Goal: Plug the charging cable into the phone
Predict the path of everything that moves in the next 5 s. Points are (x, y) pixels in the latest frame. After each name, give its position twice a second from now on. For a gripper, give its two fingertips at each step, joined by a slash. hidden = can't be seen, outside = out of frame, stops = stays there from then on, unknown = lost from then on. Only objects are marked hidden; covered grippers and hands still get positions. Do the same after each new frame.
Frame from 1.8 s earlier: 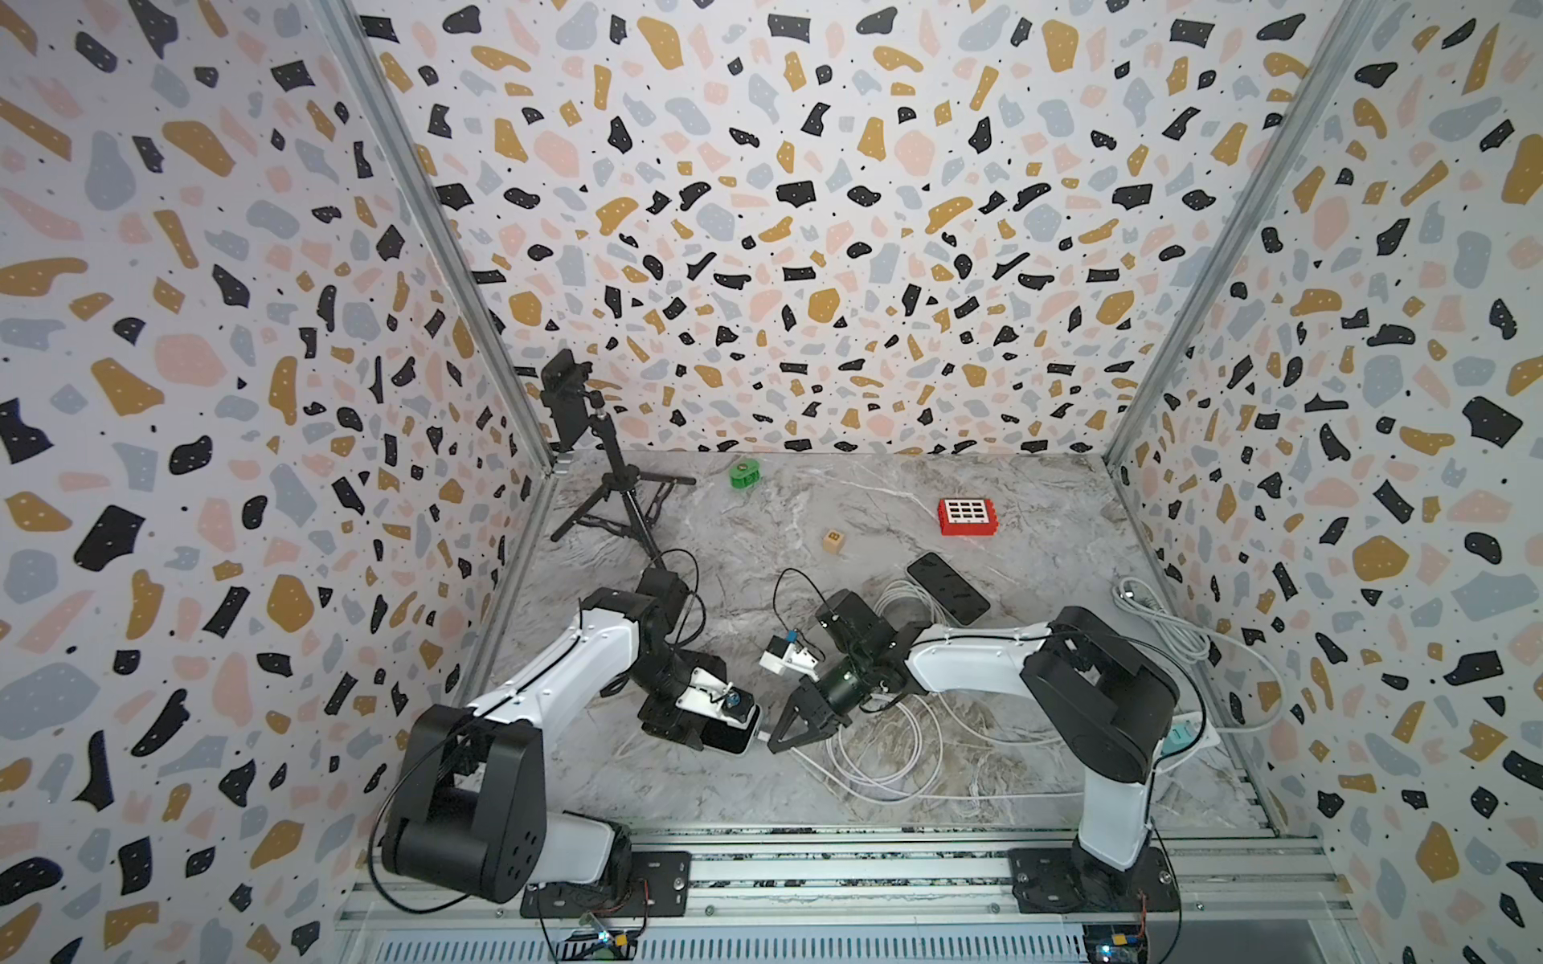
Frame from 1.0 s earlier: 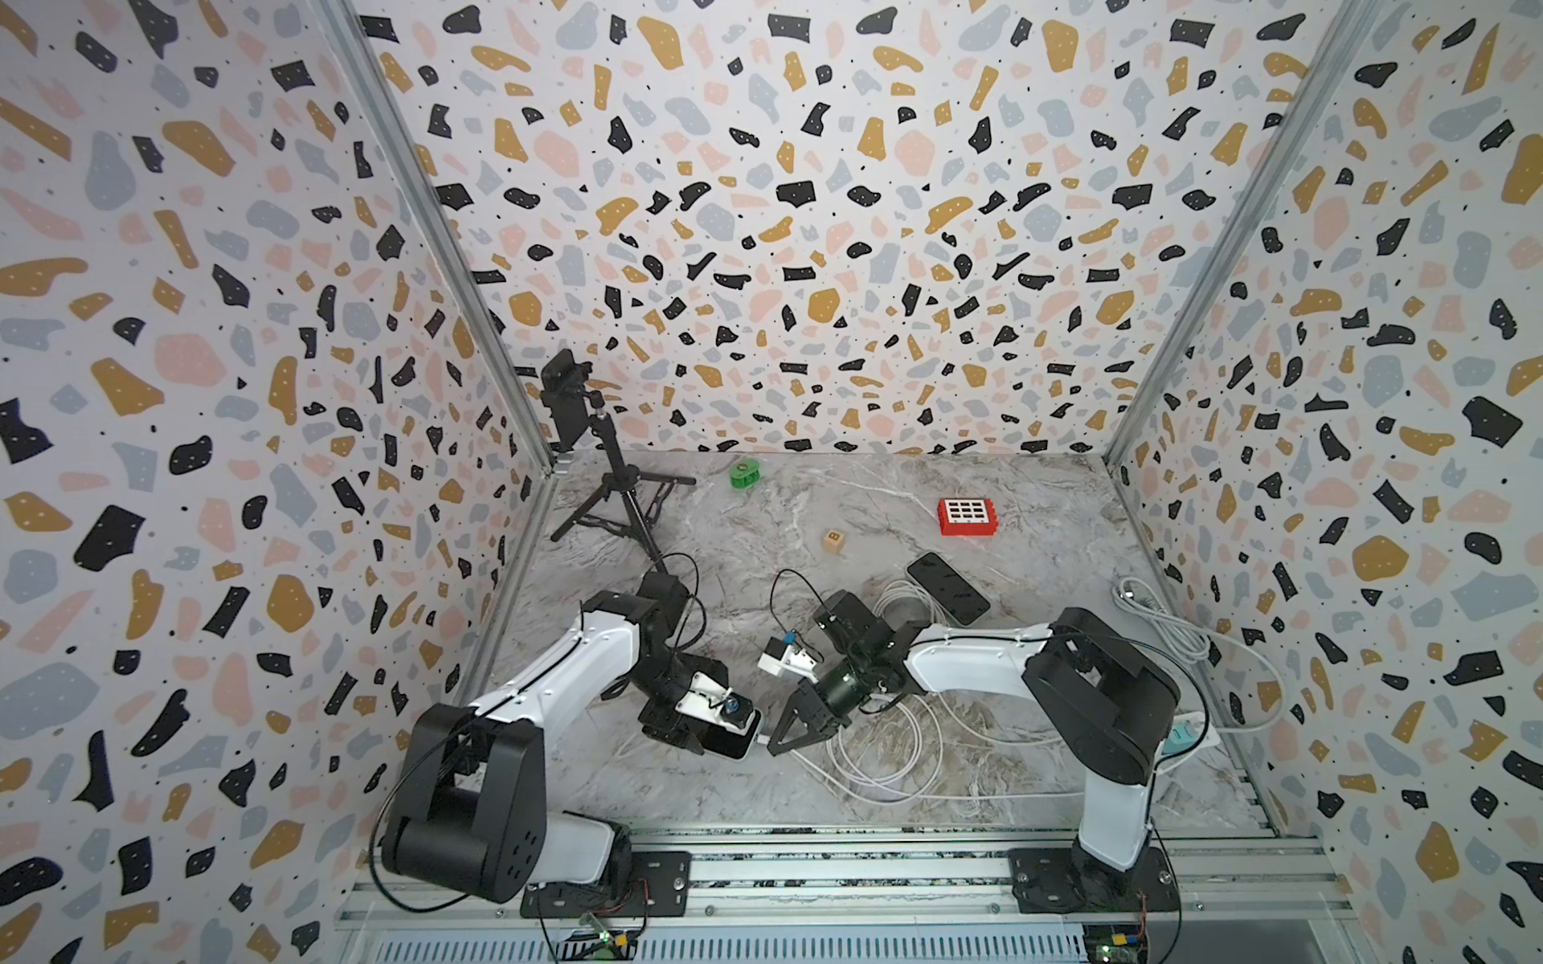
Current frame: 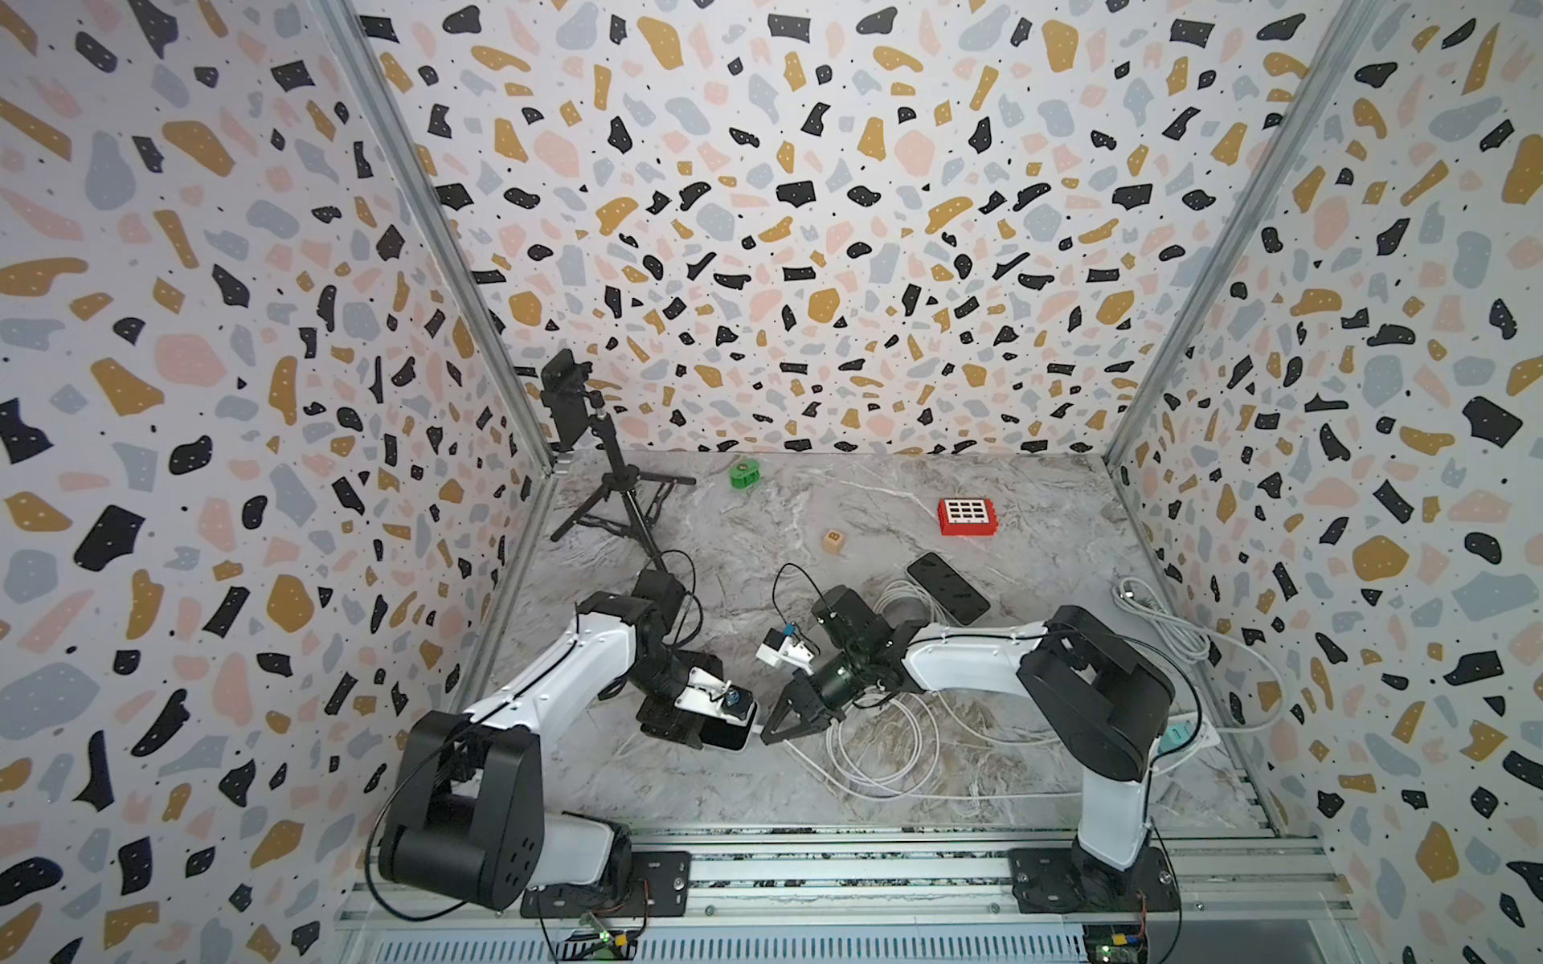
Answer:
white charging cable: (914, 636) (914, 636) (914, 636) (914, 636) (914, 636) (911, 641) (909, 643) (905, 643) (895, 645) (882, 649) (870, 652)
left gripper: (697, 747)/(714, 699) (700, 750)/(718, 703) (716, 734)/(735, 693) (753, 688)/(769, 660) (790, 642)/(804, 628) (841, 665)/(852, 655) (870, 686)/(880, 676) (873, 668)/(882, 658) (869, 654)/(879, 644) (864, 646)/(873, 637) (858, 639)/(868, 630)
right gripper: (762, 735)/(769, 742) (768, 723)/(781, 730) (791, 711)/(807, 719) (840, 700)/(853, 707) (889, 689)/(900, 696) (902, 670)/(913, 677) (893, 662)/(906, 669) (884, 661)/(898, 670) (884, 648)/(901, 663) (890, 628)/(911, 651) (897, 608)/(922, 639)

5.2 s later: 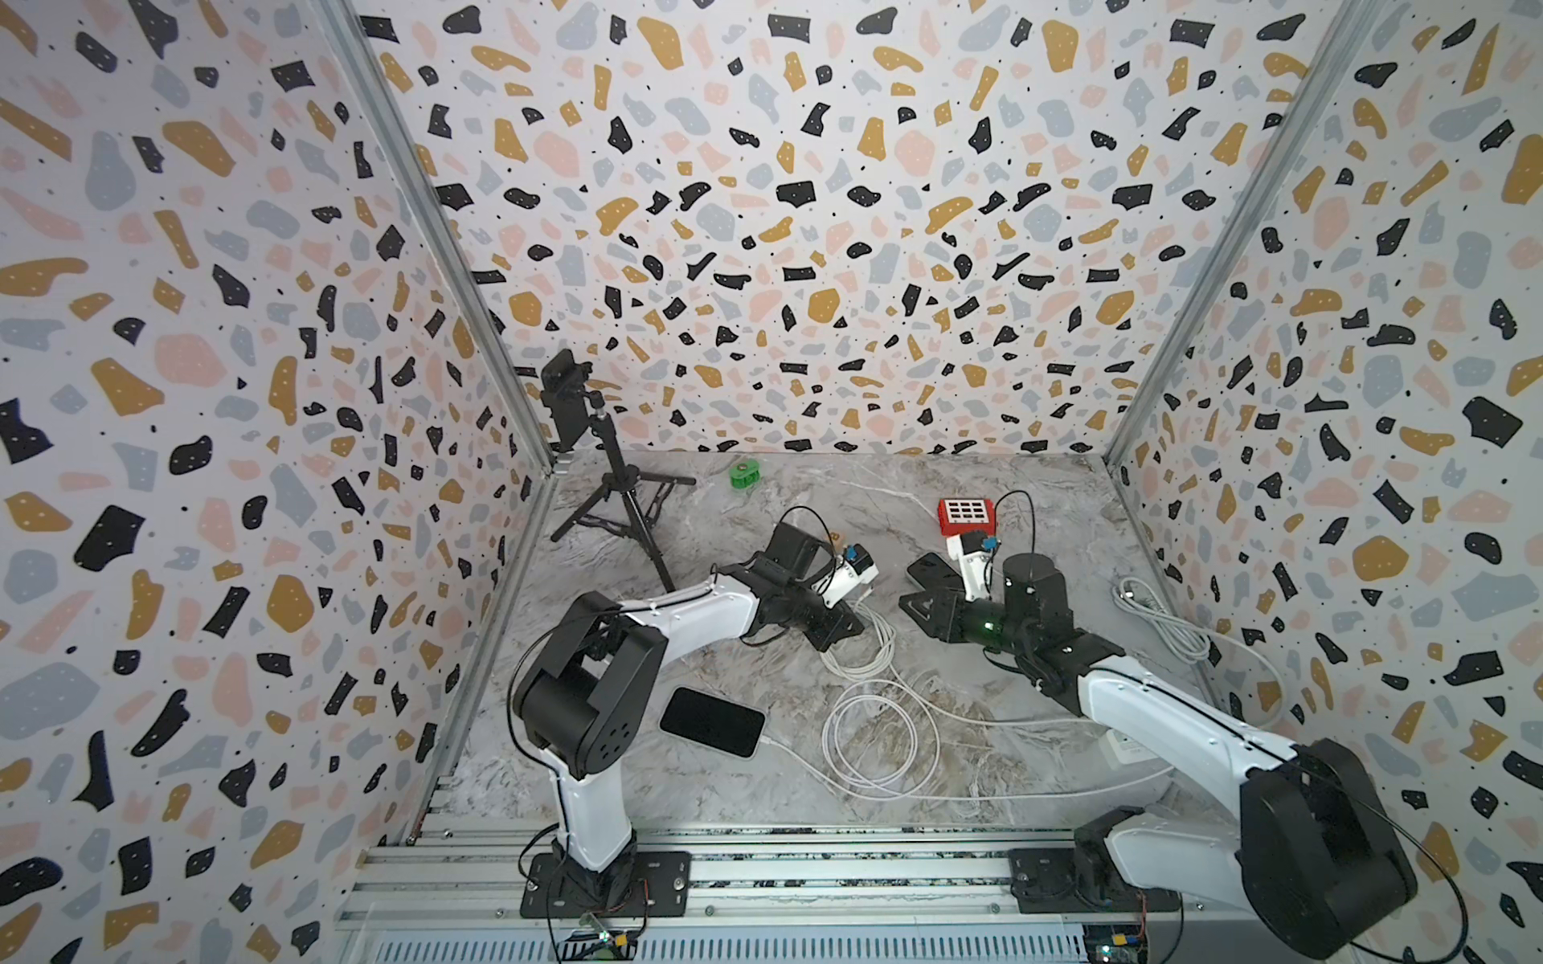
white charging cable: (865, 653) (864, 652) (862, 652) (861, 651) (857, 660) (854, 668) (851, 677) stops
left gripper: (856, 636)/(865, 627) (854, 630)/(863, 620) (853, 623)/(861, 614) (851, 617)/(858, 607) (852, 622)/(859, 612) (853, 627)/(860, 617) (853, 631)/(861, 622) (858, 634)/(865, 624) (853, 634)/(861, 624) (870, 692)/(880, 682) (872, 692)/(881, 682)
right gripper: (899, 600)/(926, 634) (886, 594)/(916, 631) (872, 589)/(907, 627) (858, 583)/(897, 624) (861, 587)/(901, 628) (863, 591)/(905, 632) (865, 595)/(909, 636) (865, 593)/(909, 636) (878, 602)/(916, 641) (943, 677)/(979, 701) (931, 678)/(961, 706)

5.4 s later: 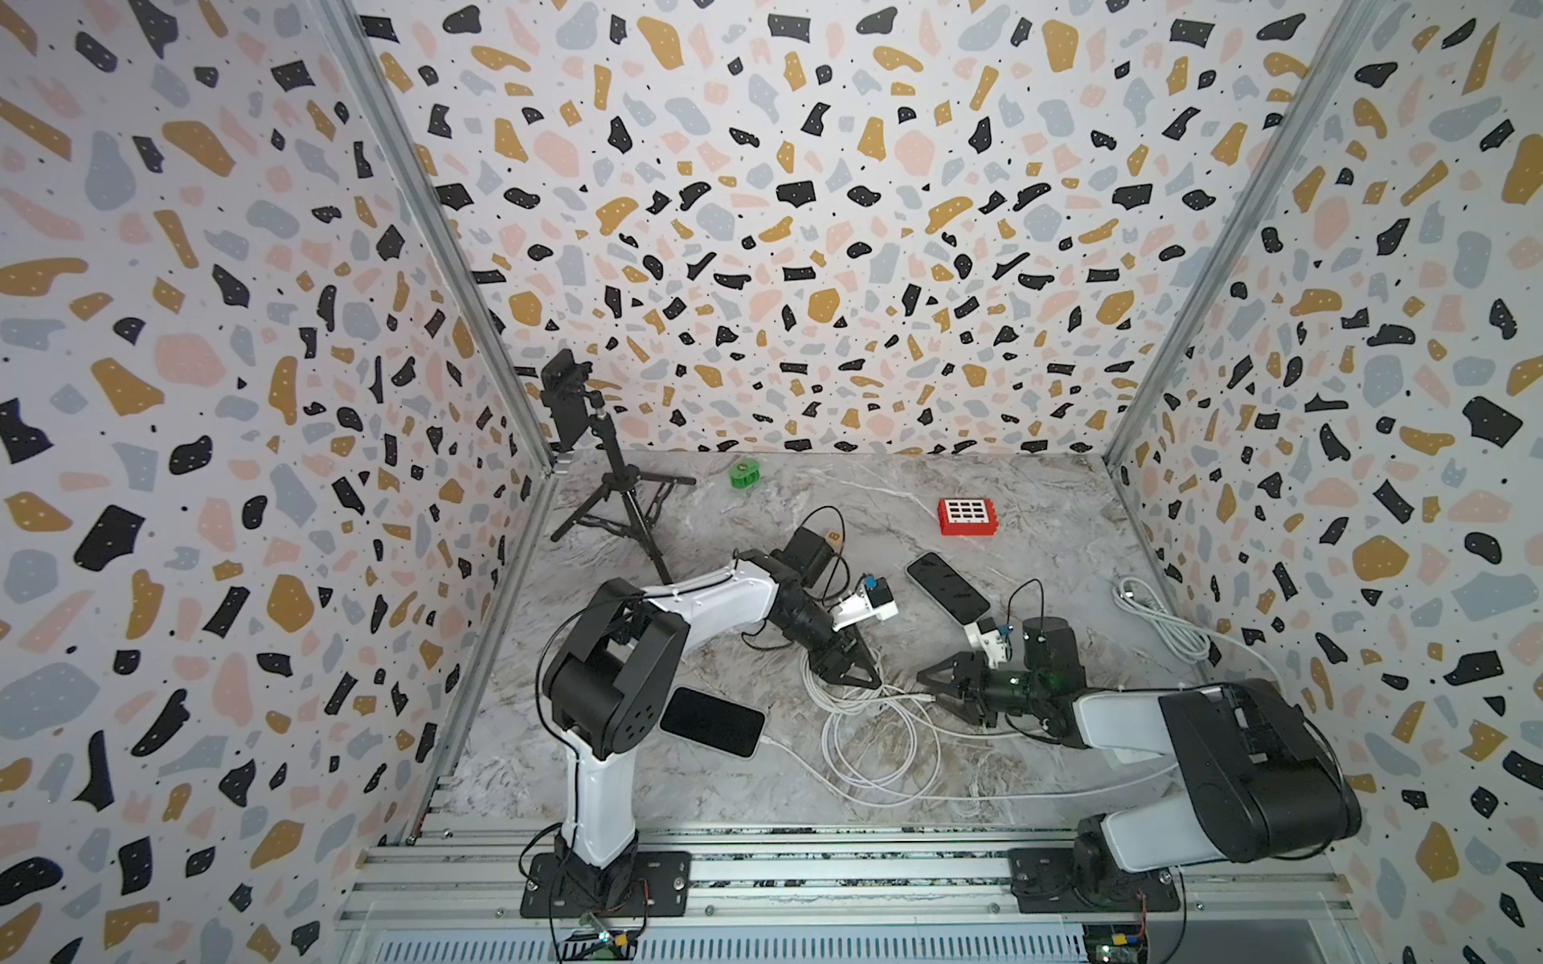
left gripper: (873, 692)/(882, 682) (876, 694)/(883, 685) (887, 694)/(894, 687) (902, 694)/(909, 685) (909, 692)/(916, 683) (908, 689)/(915, 682) (898, 685)/(905, 678) (895, 674)/(903, 666) (893, 664)/(900, 657) stops
right gripper: (919, 675)/(940, 704) (919, 681)/(935, 700) (919, 670)/(935, 687) (917, 659)/(937, 680) (917, 656)/(941, 680) (929, 641)/(950, 670) (947, 602)/(961, 623) (935, 584)/(960, 582) (928, 584)/(954, 569) (942, 579)/(972, 597) (937, 589)/(970, 585)

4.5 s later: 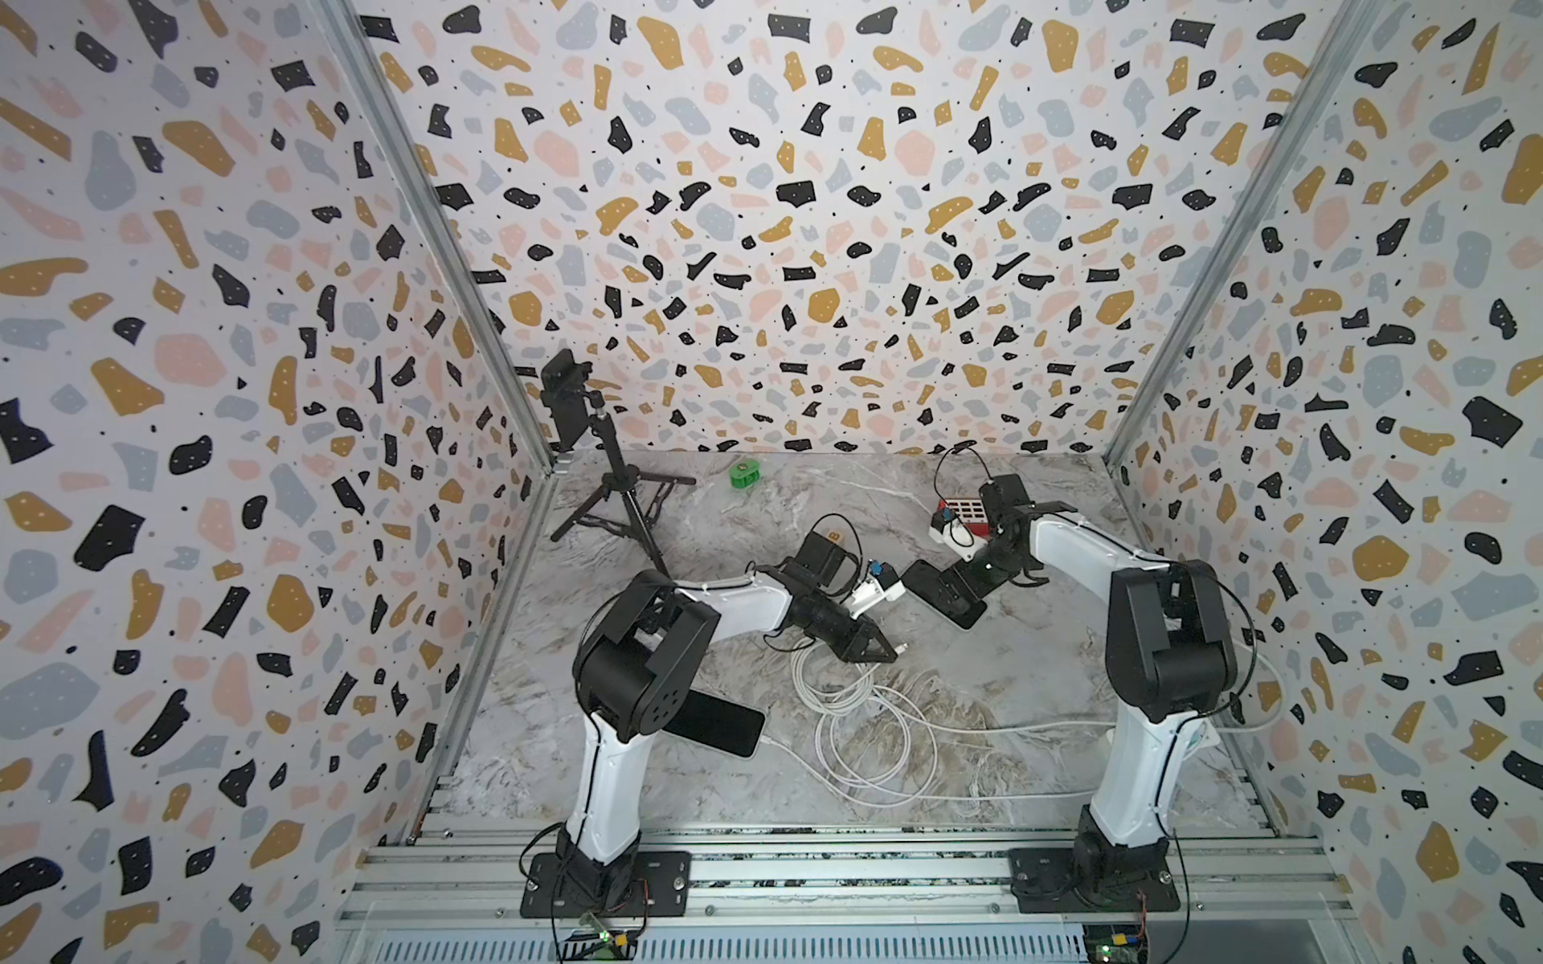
right gripper: (943, 578)/(972, 598) (937, 589)/(970, 586) (934, 593)/(972, 595) (921, 586)/(955, 612) (914, 581)/(943, 617) (914, 581)/(943, 617) (914, 581)/(943, 617) (911, 583)/(940, 619) stops

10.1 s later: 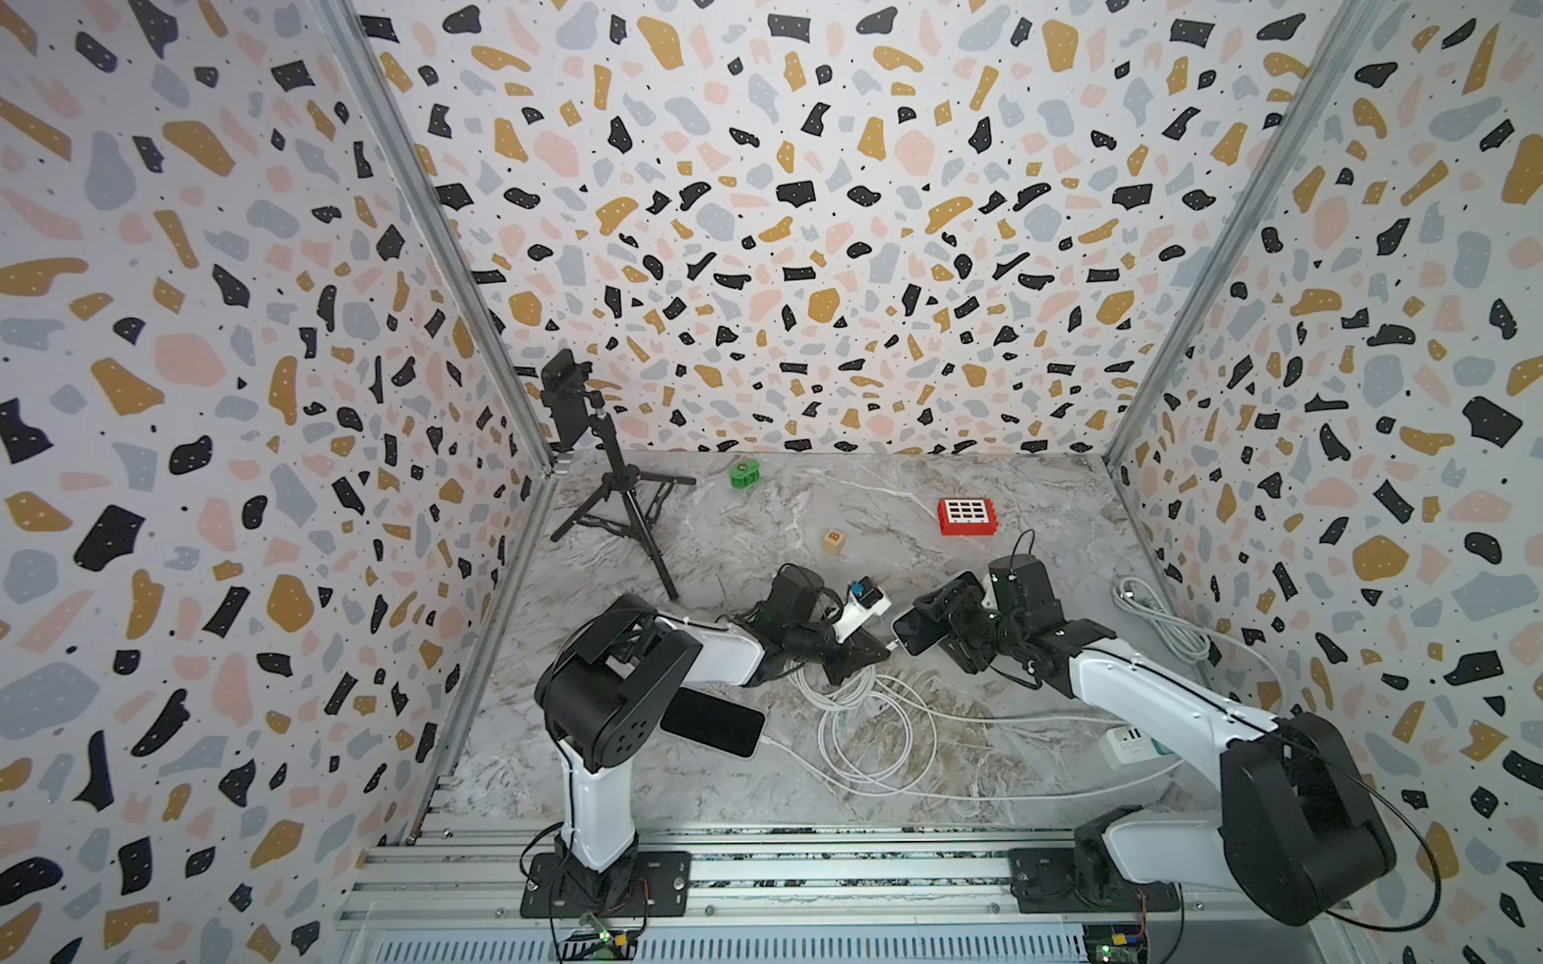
left gripper: (887, 658)/(892, 651) (884, 663)/(889, 655) (882, 667)/(886, 660) (882, 669)/(887, 662) (887, 667)/(892, 659) (891, 662)/(895, 655) (893, 658)/(898, 651) (893, 661)/(898, 653) (898, 660)/(904, 650) (834, 649)/(846, 628) (721, 635)/(740, 597)
right gripper: (928, 598)/(950, 636) (928, 600)/(950, 638) (928, 601)/(950, 640) (928, 602)/(950, 641) (928, 602)/(950, 641) (929, 601)/(952, 639) (931, 598)/(955, 636) (928, 600)/(952, 639) (929, 607)/(957, 642) (938, 596)/(968, 625) (951, 573)/(978, 595)

